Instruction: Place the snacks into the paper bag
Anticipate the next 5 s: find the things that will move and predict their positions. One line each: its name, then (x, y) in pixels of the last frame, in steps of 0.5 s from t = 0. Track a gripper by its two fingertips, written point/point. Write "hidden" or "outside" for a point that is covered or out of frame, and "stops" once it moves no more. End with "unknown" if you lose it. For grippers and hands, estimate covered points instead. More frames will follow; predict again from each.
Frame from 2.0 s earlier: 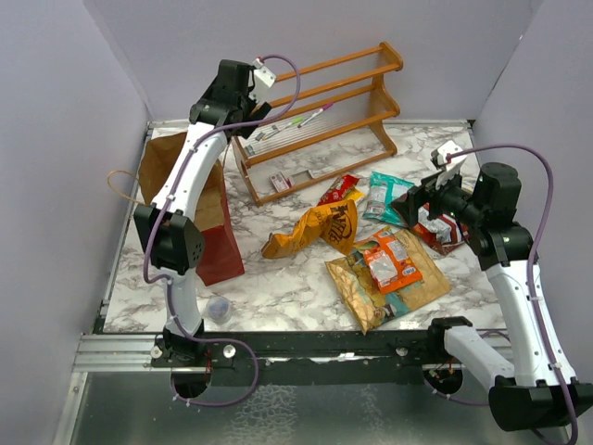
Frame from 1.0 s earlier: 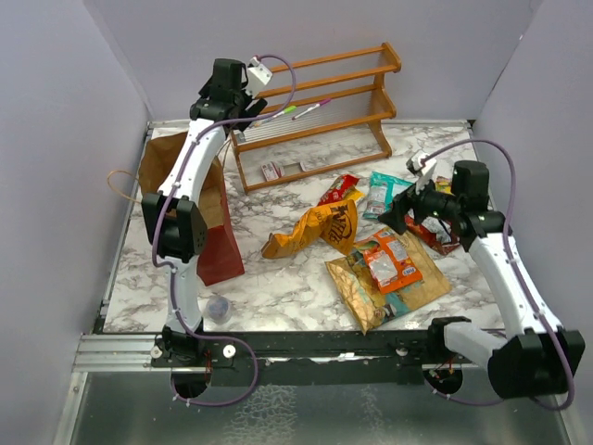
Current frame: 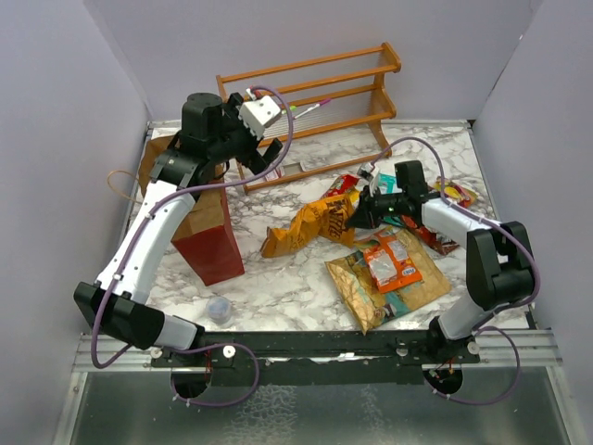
orange Kettle chips bag: (314, 224) (314, 210) (337, 210) (343, 214) (354, 220) (352, 213) (335, 169) (294, 125) (228, 99) (180, 102) (173, 112)
robot's left gripper: (254, 125)/(279, 155) (286, 155)/(299, 187) (321, 169)/(325, 203) (339, 167)/(337, 202) (353, 192)/(350, 205) (346, 201)/(346, 202) (331, 153)/(332, 154) (286, 90)/(287, 91) (195, 55)/(196, 56) (150, 69)/(151, 69) (145, 97)/(146, 97)
robot's right gripper: (345, 224)/(346, 222) (350, 204)/(350, 203) (354, 204)/(354, 202) (358, 203)/(358, 201) (361, 207)/(361, 205) (366, 206)/(370, 191) (381, 180)/(402, 148) (404, 170)/(434, 145) (398, 193)/(426, 173) stops

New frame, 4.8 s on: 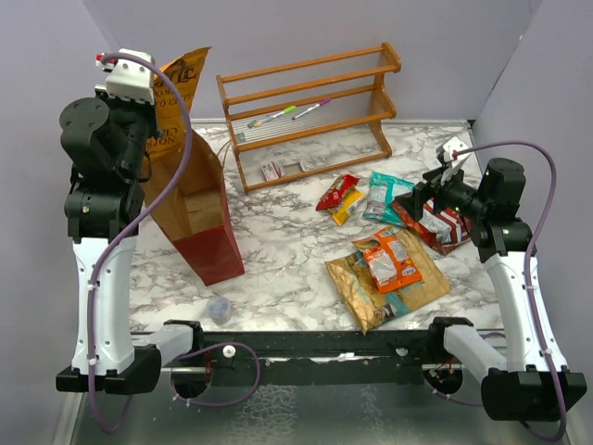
orange Kettle chips bag: (170, 104) (178, 124) (186, 138) (186, 137) (187, 146) (186, 169) (187, 185) (192, 185) (197, 180) (199, 174) (200, 180)
red and brown paper bag: (193, 208) (193, 208) (193, 208) (193, 208) (193, 208) (193, 208) (193, 208) (194, 206) (194, 201) (192, 196) (192, 195)
robot's left gripper: (144, 89)/(145, 89) (155, 107)/(155, 107) (164, 114)/(165, 114) (171, 120)/(172, 120) (173, 129)/(173, 129) (171, 155)/(172, 155) (176, 172)/(177, 172) (185, 164)/(186, 164) (196, 157)/(197, 157) (202, 155)/(203, 155) (198, 183)/(198, 183)

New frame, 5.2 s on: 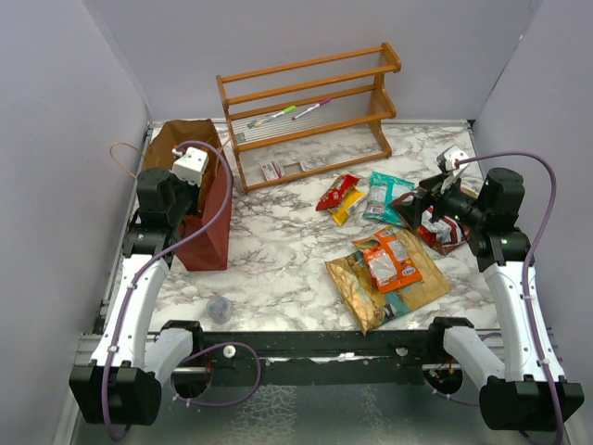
gold and teal chips bag: (387, 280) (387, 280) (387, 280) (387, 280) (387, 280) (387, 280) (388, 280) (388, 280) (387, 279) (377, 277) (378, 260)
small orange snack packet: (389, 261) (389, 261) (389, 261) (389, 261) (389, 261) (389, 261) (389, 260) (389, 260) (387, 258) (374, 258) (366, 248)
robot's left gripper: (193, 185)/(197, 187) (178, 180)/(200, 187) (168, 155)/(201, 167) (191, 156)/(221, 175) (204, 182)/(227, 206) (209, 197)/(228, 221) (209, 199)/(228, 224) (217, 190)/(236, 217) (255, 201)/(269, 234) (261, 200)/(274, 234) (269, 192)/(280, 226)
robot's right gripper: (394, 204)/(420, 182) (396, 203)/(422, 182) (397, 204)/(423, 182) (395, 231)/(415, 209) (403, 248)/(419, 227) (411, 273)/(425, 252) (425, 274)/(441, 257) (425, 282)/(441, 266) (426, 272)/(431, 266) (415, 264)/(416, 263) (413, 231)/(414, 230)

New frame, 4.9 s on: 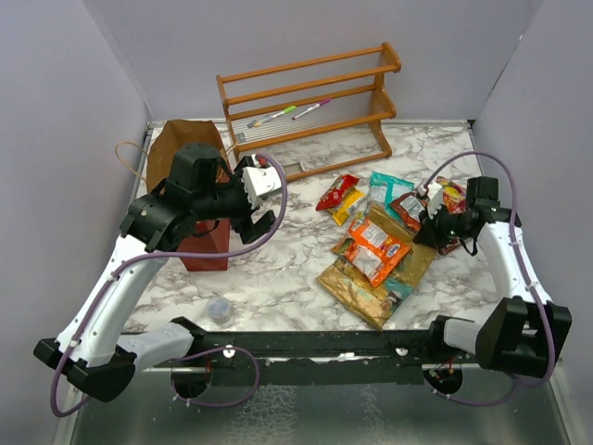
gold and teal chips bag: (377, 267) (380, 240) (364, 219) (359, 233) (360, 241) (359, 242) (349, 225) (342, 168) (308, 118) (244, 80) (206, 68)
small orange snack packet: (372, 249) (350, 246) (320, 282) stops
robot's left gripper: (267, 193)/(279, 227) (278, 188)/(288, 221) (305, 179)/(311, 212) (338, 179)/(337, 215) (348, 204)/(342, 223) (347, 218)/(346, 218) (343, 189)/(343, 190) (327, 129)/(327, 130) (284, 74)/(285, 75) (208, 22)/(209, 23) (158, 36)/(158, 36)
robot's right gripper: (414, 240)/(415, 238) (401, 207)/(402, 205) (377, 203)/(378, 201) (371, 217)/(372, 215) (372, 226)/(372, 223) (372, 226)/(375, 212) (386, 221)/(409, 190) (386, 225)/(410, 197) (384, 226)/(408, 199) (383, 227)/(406, 200) (381, 228)/(404, 201)

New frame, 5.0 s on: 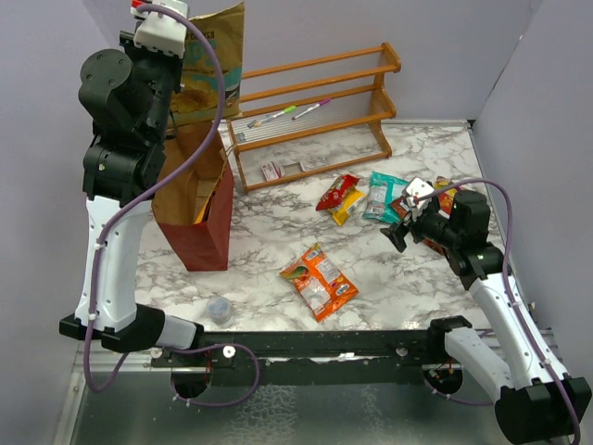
gold and teal chips bag: (204, 68) (192, 102) (193, 109) (193, 126) (198, 139) (199, 146) (194, 144) (189, 133) (195, 146) (194, 165) (192, 179)
robot's left gripper: (159, 34)/(160, 35) (141, 68)/(141, 68) (149, 83)/(150, 83) (159, 102)/(160, 102) (181, 111)/(181, 111) (182, 117)/(183, 117) (177, 112)/(178, 112) (162, 97)/(162, 97) (167, 108)/(167, 108) (173, 135)/(174, 135) (180, 167)/(181, 167)
robot's right gripper: (381, 228)/(404, 201) (380, 229)/(402, 201) (378, 232)/(398, 203) (377, 233)/(397, 204) (377, 233)/(397, 204) (376, 235)/(395, 206) (375, 239)/(393, 209) stops

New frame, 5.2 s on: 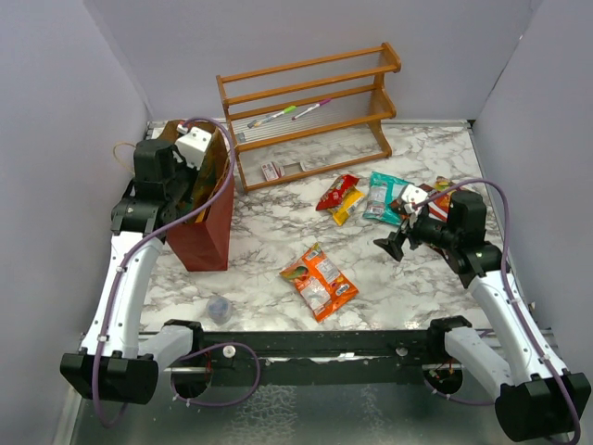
red Doritos bag: (435, 221) (435, 221) (435, 221) (434, 221) (432, 221) (432, 221) (432, 219) (431, 221) (392, 209) (363, 217) (356, 217)
robot's left gripper: (185, 176)/(186, 177) (189, 186)/(193, 189) (175, 167)/(204, 183) (176, 149)/(214, 168) (184, 155)/(221, 173) (185, 160)/(222, 179) (189, 154)/(222, 174) (208, 143)/(235, 164) (237, 144)/(256, 168) (276, 160)/(285, 190) (301, 172)/(303, 205)
robot's right gripper: (374, 240)/(392, 209) (374, 240)/(392, 209) (376, 237)/(395, 208) (384, 225)/(410, 204) (396, 224)/(422, 205) (409, 231)/(426, 215) (420, 222)/(423, 218) (419, 209)/(420, 208) (394, 202)/(395, 200) (374, 209)/(375, 207) (373, 212)/(373, 210)

